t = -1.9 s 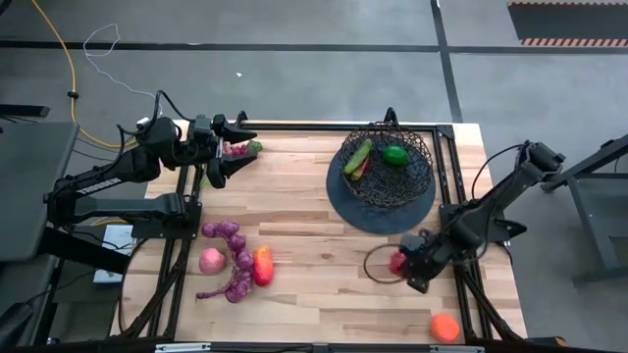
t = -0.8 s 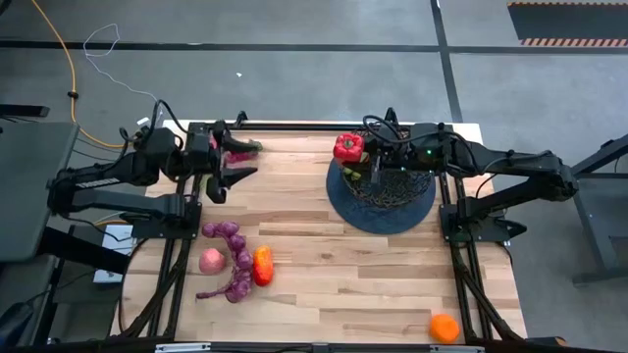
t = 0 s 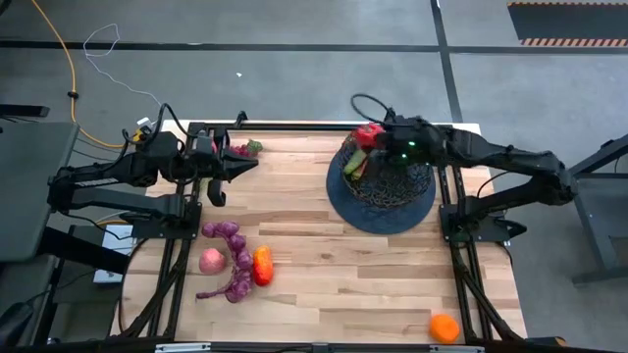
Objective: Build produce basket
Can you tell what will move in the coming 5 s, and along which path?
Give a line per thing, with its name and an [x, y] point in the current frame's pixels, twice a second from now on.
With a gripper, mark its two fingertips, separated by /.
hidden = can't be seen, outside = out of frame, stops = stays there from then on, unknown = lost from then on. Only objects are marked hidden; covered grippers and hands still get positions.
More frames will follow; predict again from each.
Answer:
red bell pepper: [369, 136] [379, 151] [379, 160] [378, 159] [380, 157] stops
robot's right gripper: [364, 149]/[374, 141] [372, 163]/[385, 162] [371, 164]/[383, 166] [368, 161]/[387, 164] [373, 139]/[394, 143] [366, 136]/[373, 125] [356, 154]/[356, 135] [356, 164]/[352, 146] [355, 173]/[352, 161] [380, 259]/[390, 248] [420, 314]/[443, 304]

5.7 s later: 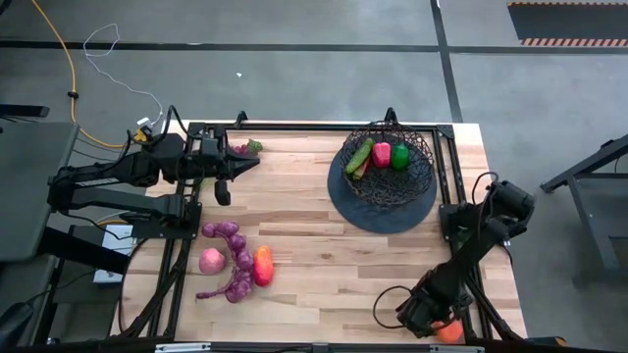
orange: [447, 329] [427, 320] [400, 294] [343, 202] [322, 159] [326, 150] [372, 160] [404, 169] stops
robot's right gripper: [438, 335]/[459, 321] [438, 338]/[457, 323] [382, 298]/[393, 288] [324, 188]/[326, 178] [328, 164]/[329, 146] [328, 162]/[329, 143] [372, 167]/[383, 153] [404, 177]/[413, 162] [399, 174]/[410, 160] [402, 179]/[411, 164] [403, 181]/[415, 162]

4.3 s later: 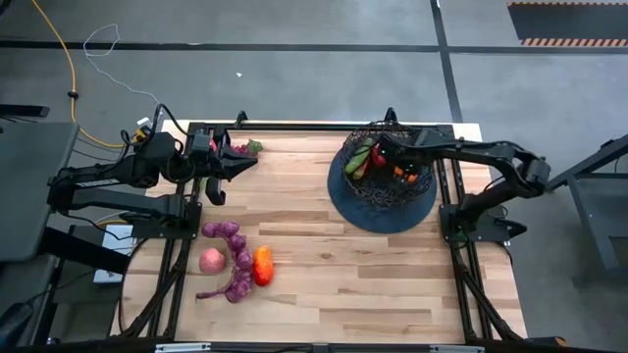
robot's left gripper: [258, 161]/[258, 161] [258, 161]/[258, 161] [258, 161]/[258, 161] [258, 161]/[258, 161] [258, 162]/[258, 162] [258, 162]/[258, 163] [259, 159]/[259, 165] [248, 172]/[247, 190] [202, 223]/[211, 238] [197, 248]/[210, 262] [202, 247]/[214, 262]
robot's right gripper: [399, 180]/[409, 166] [402, 180]/[412, 164] [404, 176]/[415, 156] [368, 148]/[385, 136] [345, 169]/[348, 154] [345, 174]/[347, 156] [346, 167]/[346, 161] [346, 164]/[346, 164] [346, 165]/[346, 165] stops

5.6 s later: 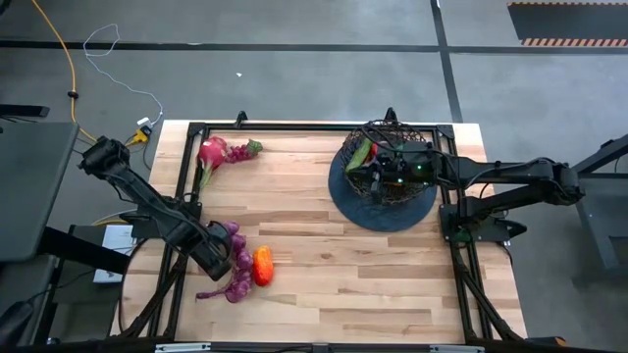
pink peach: hidden hidden [237, 194] [263, 171] [286, 166] [290, 166] [304, 172] [314, 175] [319, 176] stops
robot's left gripper: [205, 251]/[218, 266] [205, 255]/[212, 266] [228, 200]/[231, 212] [255, 154]/[259, 169] [282, 156]/[284, 169] [284, 157]/[287, 170] [298, 162]/[299, 175] [310, 164]/[311, 179] [316, 167]/[317, 183] stops
robot's right gripper: [349, 172]/[349, 172] [350, 171]/[350, 171] [349, 166]/[349, 166] [348, 164]/[348, 164] [348, 164]/[348, 164] [348, 164]/[348, 164] [337, 173]/[339, 163] [332, 169]/[332, 172] [326, 170]/[326, 177] [322, 175]/[323, 182] [322, 175]/[323, 181]

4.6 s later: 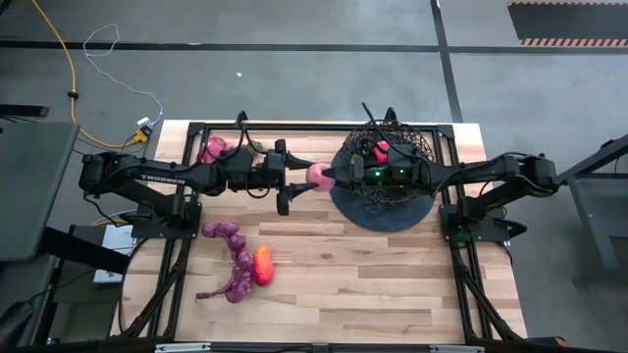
pink peach: [320, 176] [320, 177] [349, 152] [374, 143] [384, 156] [381, 167] [379, 177] [382, 182] stops
robot's left gripper: [316, 166]/[318, 183] [314, 160]/[317, 184] [257, 130]/[257, 153] [254, 139]/[250, 160] [262, 142]/[259, 162] [262, 141]/[259, 162] [262, 141]/[259, 162] [262, 141]/[259, 162] [263, 143]/[261, 164] [262, 140]/[262, 163] [257, 131]/[267, 144]
robot's right gripper: [322, 175]/[323, 181] [322, 175]/[323, 181] [355, 146]/[349, 143] [372, 145]/[381, 138] [376, 166]/[387, 154] [372, 177]/[381, 163] [371, 178]/[381, 164] [373, 184]/[385, 166] [354, 159]/[368, 145] [337, 167]/[343, 154] [337, 165]/[342, 151]

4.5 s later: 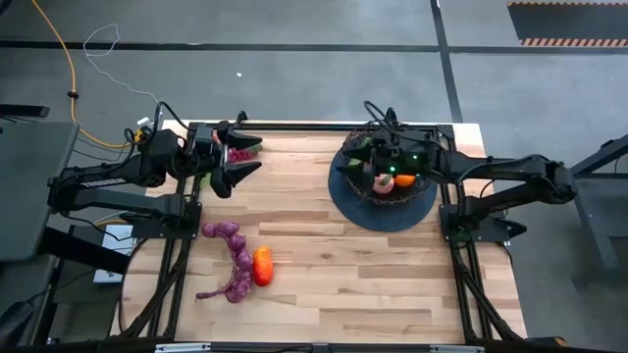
pink dragon fruit: [212, 156] [212, 156] [212, 156] [212, 156] [214, 155] [217, 150] [238, 141] [259, 143] [279, 159] [297, 174] [301, 178]
robot's left gripper: [262, 140]/[262, 163] [257, 131]/[267, 144] [210, 151]/[231, 158] [200, 154]/[221, 155] [205, 155]/[223, 155] [210, 151]/[217, 150] [234, 135]/[238, 136] [254, 148]/[254, 154] [267, 157]/[268, 163] [289, 175]/[288, 181] [294, 178]/[294, 184]
robot's right gripper: [337, 167]/[343, 154] [337, 165]/[342, 151] [337, 166]/[343, 152] [338, 169]/[343, 154] [338, 169]/[344, 154] [338, 166]/[344, 152] [338, 166]/[344, 153] [338, 166]/[340, 152] [332, 176]/[333, 158] [319, 177]/[319, 158] [306, 184]/[306, 163]

